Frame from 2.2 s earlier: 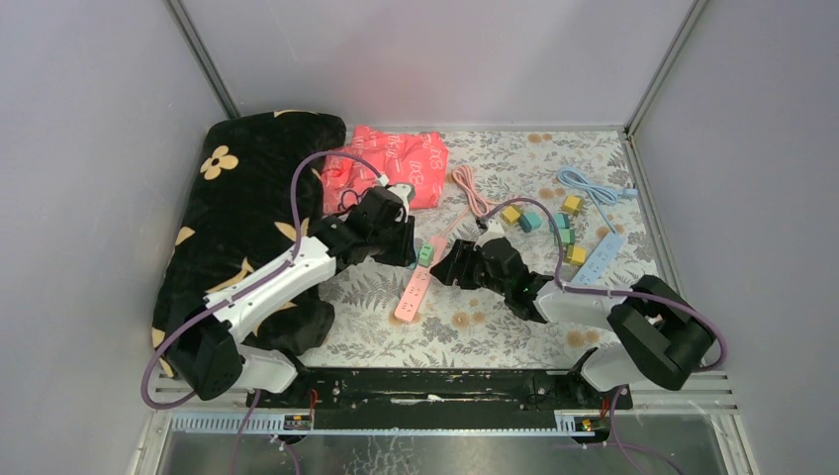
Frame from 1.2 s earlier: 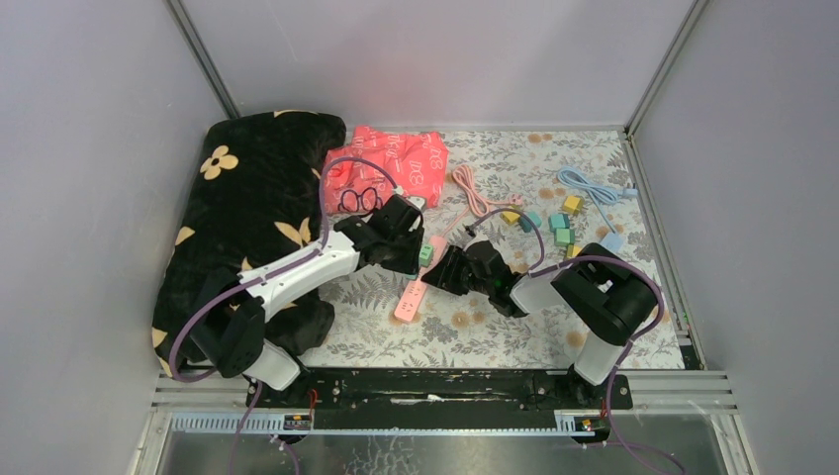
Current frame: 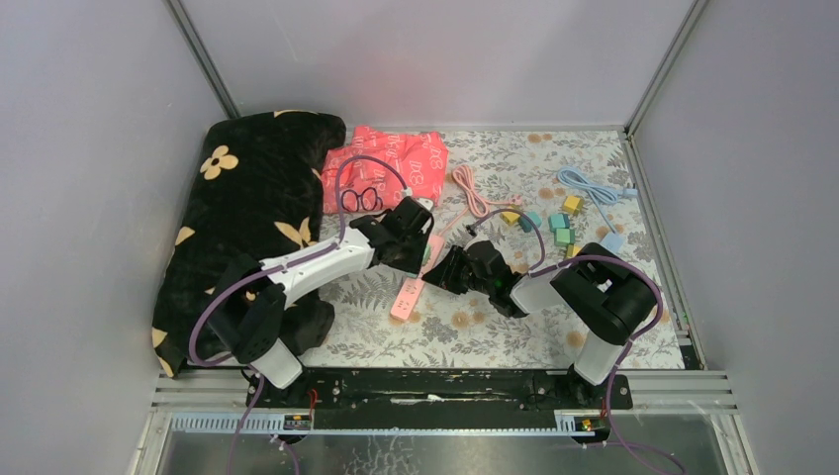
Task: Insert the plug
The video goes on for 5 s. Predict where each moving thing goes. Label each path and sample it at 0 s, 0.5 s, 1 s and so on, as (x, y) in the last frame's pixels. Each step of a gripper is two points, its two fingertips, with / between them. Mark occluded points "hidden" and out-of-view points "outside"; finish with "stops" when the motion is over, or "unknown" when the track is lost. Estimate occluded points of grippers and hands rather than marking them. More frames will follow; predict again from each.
robot's left gripper: (408, 264)/(418, 267) (408, 265)/(418, 268) (406, 264)/(415, 266) (409, 265)/(419, 268) (411, 266)/(420, 269) (412, 268)/(421, 272) (412, 270)/(422, 273) (413, 268)/(422, 271) (404, 247)/(435, 255) (358, 244)/(396, 248) (333, 222)/(374, 229)
robot's right gripper: (424, 277)/(427, 278) (424, 277)/(427, 278) (423, 277)/(427, 278) (424, 277)/(427, 278) (423, 278)/(426, 279) (423, 278)/(426, 279) (423, 278)/(426, 279) (421, 282)/(431, 284) (437, 274)/(460, 273) (471, 256)/(507, 255) (518, 233)/(556, 241)

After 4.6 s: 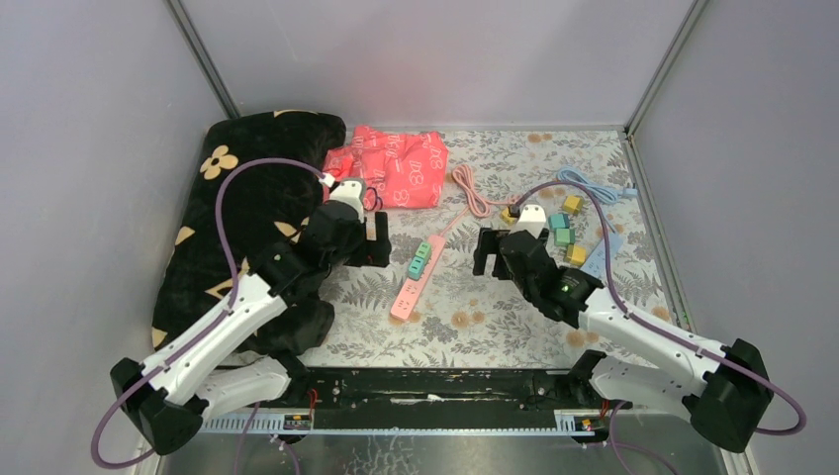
robot's left gripper: (352, 242)/(390, 246) (330, 221)/(371, 229) (315, 225)/(356, 230) (316, 225)/(356, 230) (318, 226)/(358, 231) (319, 226)/(359, 231) (321, 227)/(360, 232) (324, 228)/(362, 234) (327, 229)/(365, 235) (336, 225)/(374, 230) (362, 224)/(397, 227)
robot's right gripper: (477, 253)/(513, 252) (521, 231)/(558, 239) (523, 215)/(556, 227) (523, 216)/(547, 229) (528, 225)/(552, 238) (526, 220)/(551, 227) (529, 224)/(548, 228) (529, 226)/(544, 229) (522, 231)/(537, 234) (494, 232)/(510, 230) (467, 243)/(481, 236)

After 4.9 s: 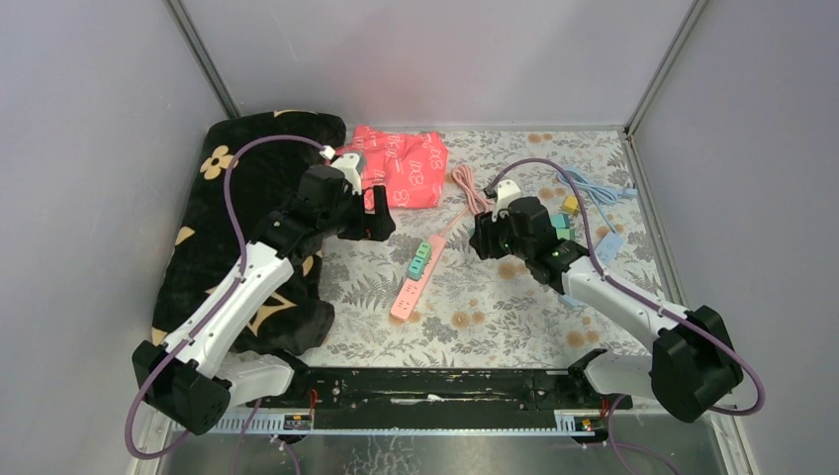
teal plug adapter: hidden (444, 245) (431, 251) (422, 253) (421, 249) (413, 250) (401, 255) hidden hidden hidden hidden
robot's left gripper: (358, 222)/(394, 225) (382, 233)/(413, 234) (396, 243)/(420, 242) (409, 249)/(423, 248) (416, 252)/(422, 251) (403, 251)/(411, 251) (395, 252)/(403, 253) (395, 274)/(404, 276) (397, 278)/(405, 280) stops
robot's right gripper: (471, 241)/(486, 235) (442, 254)/(453, 241) (420, 261)/(428, 245) (413, 262)/(421, 246) (412, 261)/(420, 245) (412, 269)/(431, 244) (421, 269)/(446, 262) (422, 283)/(438, 284) (418, 287)/(430, 289) stops

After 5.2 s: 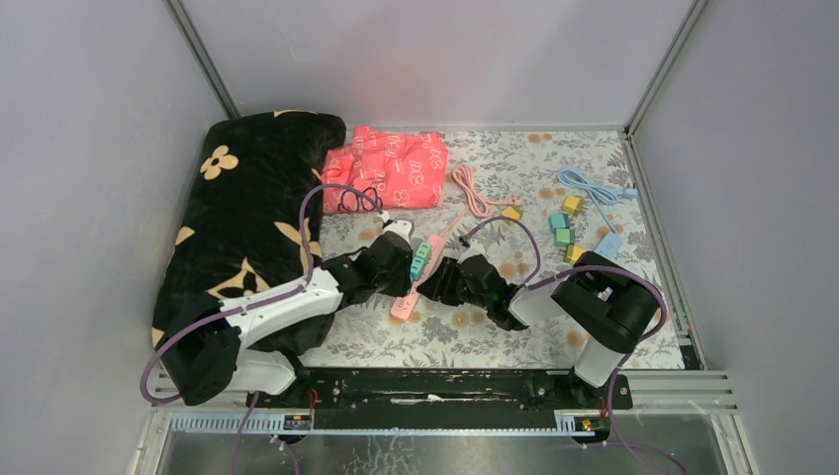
robot's left gripper: (401, 282)/(410, 284) (402, 282)/(411, 285) (404, 281)/(413, 283) (405, 282)/(414, 285) (406, 283)/(415, 286) (406, 285)/(414, 288) (406, 285)/(415, 288) (401, 290)/(427, 298) (381, 274)/(418, 282) (353, 259)/(392, 268) (329, 250)/(370, 257)
robot's right gripper: (418, 288)/(427, 290) (418, 288)/(427, 290) (418, 288)/(427, 289) (418, 287)/(426, 289) (421, 287)/(428, 289) (421, 288)/(428, 289) (422, 291)/(431, 293) (434, 283)/(455, 285) (474, 271)/(508, 273) (515, 266)/(554, 272) (550, 239)/(587, 253)

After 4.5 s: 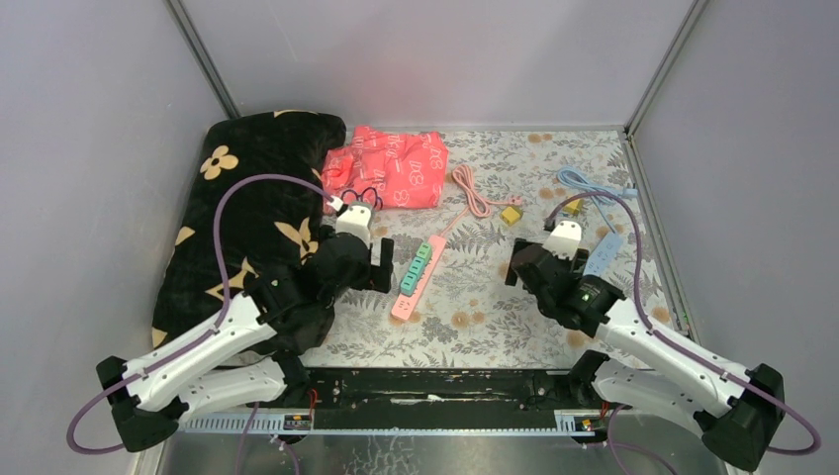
yellow plug adapter: hidden hidden (575, 255) (573, 254) (568, 253) (556, 252) (547, 249) (545, 249) (534, 248) stops
robot's left gripper: (352, 257)/(391, 266) (328, 250)/(369, 257) (319, 248)/(359, 251) (323, 247)/(361, 250) stops
robot's right gripper: (517, 265)/(557, 272) (551, 238)/(587, 253) (561, 232)/(591, 248) (561, 236)/(590, 251) (554, 241)/(578, 253) (541, 246)/(563, 256) (536, 240)/(562, 249) (533, 244)/(559, 250) (520, 246)/(546, 251) (524, 238)/(548, 245) (528, 238)/(544, 243)

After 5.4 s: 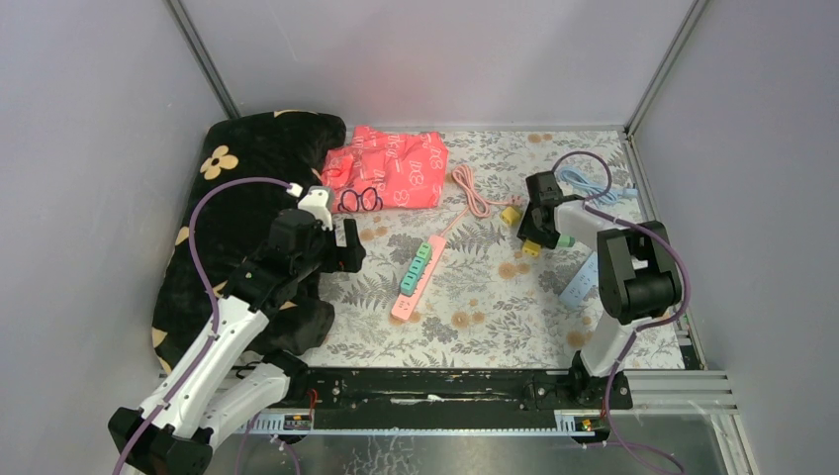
yellow plug adapter: (531, 247) (519, 248) (501, 250) (488, 253) (474, 255) (462, 261) (453, 259) (450, 256) (448, 254) (445, 255) (443, 258)
robot's left gripper: (327, 247)/(364, 250) (340, 247)/(374, 248) (376, 257)/(406, 256) (411, 261)/(441, 262) (431, 266)/(462, 268) (437, 260)/(465, 262) (439, 269)/(458, 272) (443, 261)/(460, 265) (443, 257)/(458, 260) (444, 259)/(454, 261) (436, 267)/(446, 269)
robot's right gripper: (526, 239)/(542, 245) (516, 238)/(529, 247) (495, 240)/(506, 250) (487, 241)/(494, 253) (470, 243)/(476, 255) (454, 251)/(461, 263) (452, 249)/(458, 261) (449, 246)/(454, 259) (446, 246)/(450, 259) (445, 249)/(449, 262) (445, 250)/(454, 267)

